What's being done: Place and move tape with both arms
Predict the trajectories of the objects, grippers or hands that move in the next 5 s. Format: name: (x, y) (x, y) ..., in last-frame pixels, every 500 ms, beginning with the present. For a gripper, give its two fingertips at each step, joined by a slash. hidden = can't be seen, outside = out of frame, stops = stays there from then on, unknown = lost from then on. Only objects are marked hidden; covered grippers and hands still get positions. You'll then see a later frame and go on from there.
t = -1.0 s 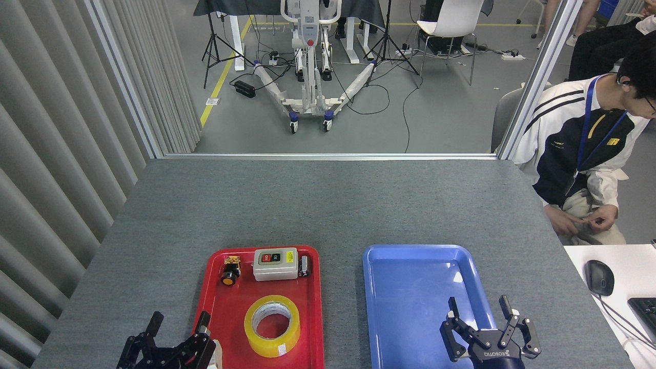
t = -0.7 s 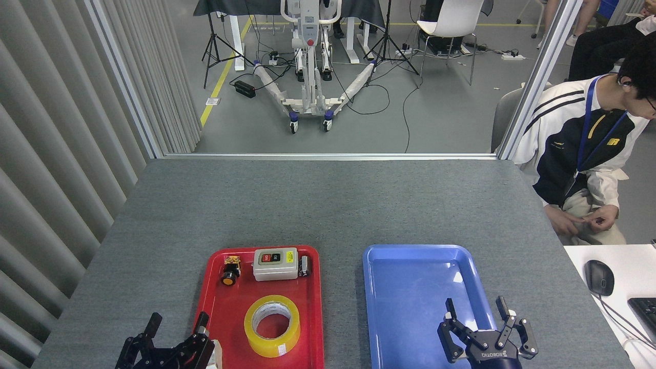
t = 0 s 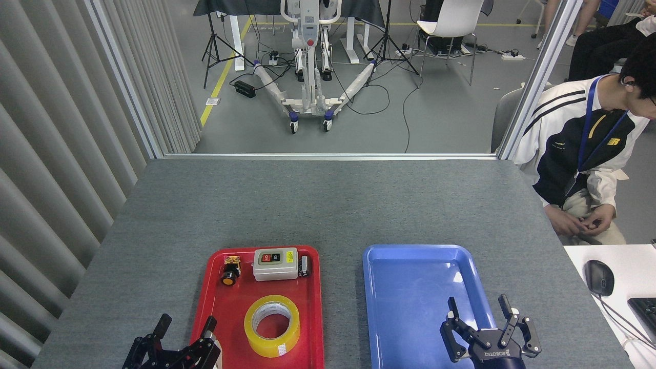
yellow tape roll: (272, 326) (272, 326) (272, 326) (272, 326) (270, 327) (314, 310) (338, 326) (354, 336) (371, 337) (379, 336) (384, 333)
robot's left gripper: (169, 313)/(210, 314) (190, 301)/(229, 308) (218, 296)/(252, 315) (232, 300)/(265, 316) (253, 323)/(253, 323) (307, 301)/(307, 301) (345, 320)/(345, 320) (351, 325)/(351, 325) (373, 329)/(373, 329) (376, 329)/(376, 329) (361, 323)/(378, 337)
robot's right gripper: (499, 295)/(452, 298) (500, 295)/(453, 298) (499, 297)/(452, 300) (494, 297)/(448, 301) (491, 297)/(445, 301) (492, 297)/(446, 301) (443, 298)/(408, 328) (434, 314)/(403, 352) (413, 331)/outside (389, 348)/(377, 365) (381, 358)/(381, 358)

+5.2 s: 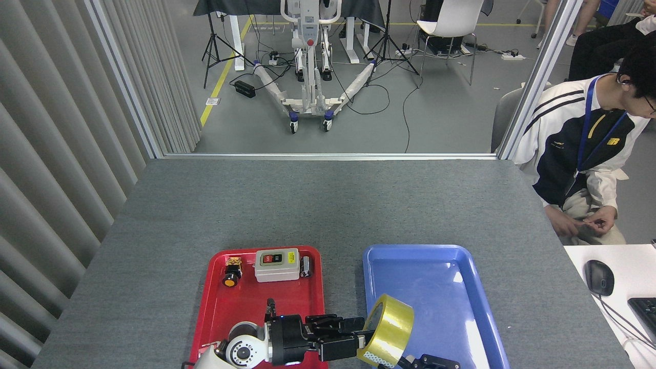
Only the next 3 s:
yellow tape roll: (386, 332) (412, 313) (433, 307) (432, 314) (427, 320) stops
robot's left gripper: (359, 321)/(375, 336) (292, 294)/(308, 303) (204, 295)/(245, 301) (199, 304)/(238, 306) (181, 299)/(223, 302) (183, 291)/(225, 294) (183, 288)/(224, 291)
robot's right gripper: (383, 357)/(383, 357) (402, 334)/(402, 334) (420, 322)/(420, 322) (445, 309)/(413, 337) (468, 281)/(427, 298) (488, 285)/(441, 287) (489, 288)/(443, 288)

